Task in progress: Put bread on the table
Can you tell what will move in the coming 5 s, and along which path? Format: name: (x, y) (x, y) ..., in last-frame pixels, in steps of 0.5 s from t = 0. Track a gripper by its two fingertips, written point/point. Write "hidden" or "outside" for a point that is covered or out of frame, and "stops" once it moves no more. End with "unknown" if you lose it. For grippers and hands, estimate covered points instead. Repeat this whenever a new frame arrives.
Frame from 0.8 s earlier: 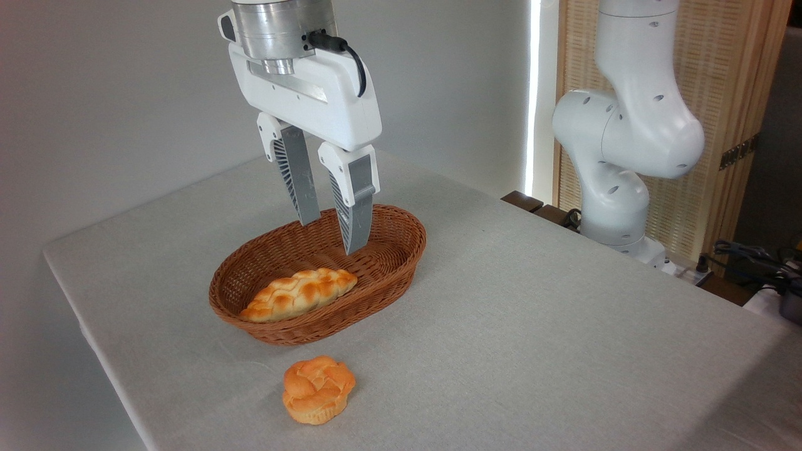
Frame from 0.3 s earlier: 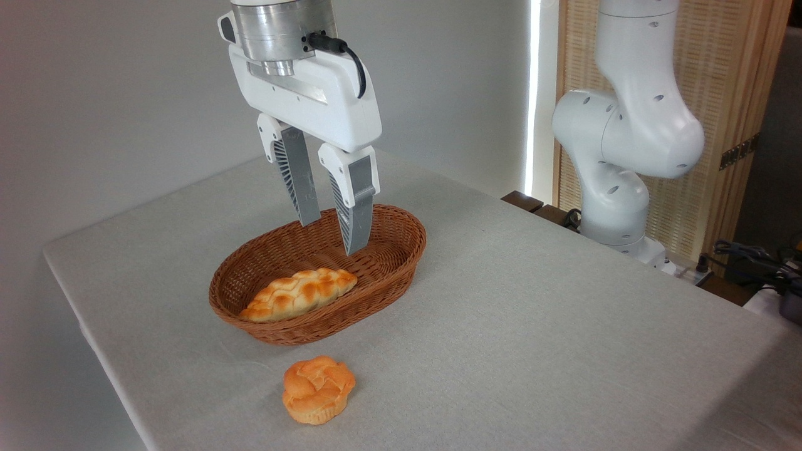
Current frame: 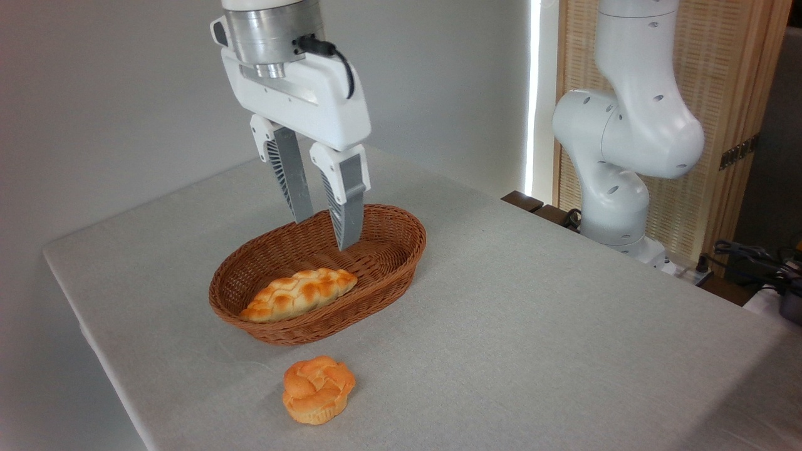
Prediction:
long braided bread: (298, 294) (298, 294) (298, 294) (298, 295) (298, 296) (299, 292) (335, 302) (380, 316) (425, 330) (434, 338) (439, 343)
robot gripper: (303, 220)/(348, 248) (292, 241)/(321, 269) (298, 268)/(323, 297) (295, 281)/(318, 309) (298, 287)/(316, 310) (301, 282)/(315, 300) (337, 292)/(351, 309) (382, 306)/(396, 322) (426, 319)/(441, 335) (424, 316)/(448, 339) (374, 261)/(412, 291)

